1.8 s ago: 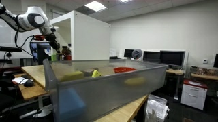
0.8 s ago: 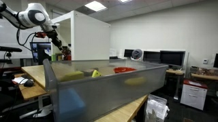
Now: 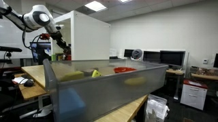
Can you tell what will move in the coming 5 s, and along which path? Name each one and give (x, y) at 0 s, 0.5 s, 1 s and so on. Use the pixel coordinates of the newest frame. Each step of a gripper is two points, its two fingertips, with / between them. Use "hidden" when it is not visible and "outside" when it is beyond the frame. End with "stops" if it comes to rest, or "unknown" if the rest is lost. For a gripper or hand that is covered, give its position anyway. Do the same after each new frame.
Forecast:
gripper: (66, 52)/(66, 52) (66, 55)/(66, 55) (66, 55)/(66, 55) (65, 55)/(65, 55) (64, 55)/(64, 55) (62, 55)/(62, 55) stops

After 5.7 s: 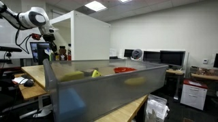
gripper: (57, 55)/(57, 55) (54, 55)/(54, 55) (55, 55)/(54, 55) (53, 54)/(53, 54) (50, 54)/(50, 54) (48, 54)/(48, 54) (48, 55)/(48, 55) (50, 55)/(50, 55) (51, 56)/(51, 56) stops

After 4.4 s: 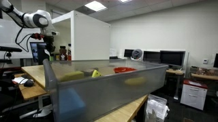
gripper: (52, 56)/(52, 56) (52, 56)/(52, 56) (50, 56)/(50, 56) (48, 56)/(48, 56) (48, 57)/(48, 57) (48, 57)/(48, 57) (47, 56)/(47, 56) (49, 56)/(49, 56) (51, 56)/(51, 56) stops

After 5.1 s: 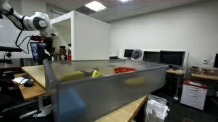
gripper: (52, 57)/(52, 57) (52, 57)/(52, 57) (49, 57)/(49, 57) (56, 56)/(56, 56) (60, 56)/(60, 56) (61, 56)/(61, 56) (59, 56)/(59, 56) (58, 55)/(58, 55) (58, 55)/(58, 55) (59, 55)/(59, 55) (62, 55)/(62, 55)

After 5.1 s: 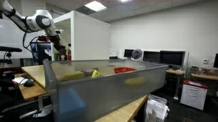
brown honey bear bottle: (63, 55) (62, 54) (49, 61) (35, 68) (32, 70) stops
gripper: (62, 55)/(62, 55) (62, 54)/(62, 54) (57, 52)/(57, 52) (56, 52)/(56, 52) (54, 56)/(54, 56) (52, 59)/(52, 59) (50, 59)/(48, 58) (47, 58)/(43, 56) (44, 58)/(36, 55) (41, 61)/(35, 58) (36, 64)/(31, 61)

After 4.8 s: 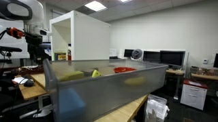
gripper: (38, 63)/(33, 60) (33, 66)/(28, 62) (31, 67)/(27, 63) (33, 67)/(28, 63) (36, 68)/(32, 64) (42, 70)/(37, 68) (49, 70)/(47, 69) (56, 66)/(56, 66) (58, 60)/(58, 60) (45, 58)/(45, 58) (40, 58)/(40, 58)

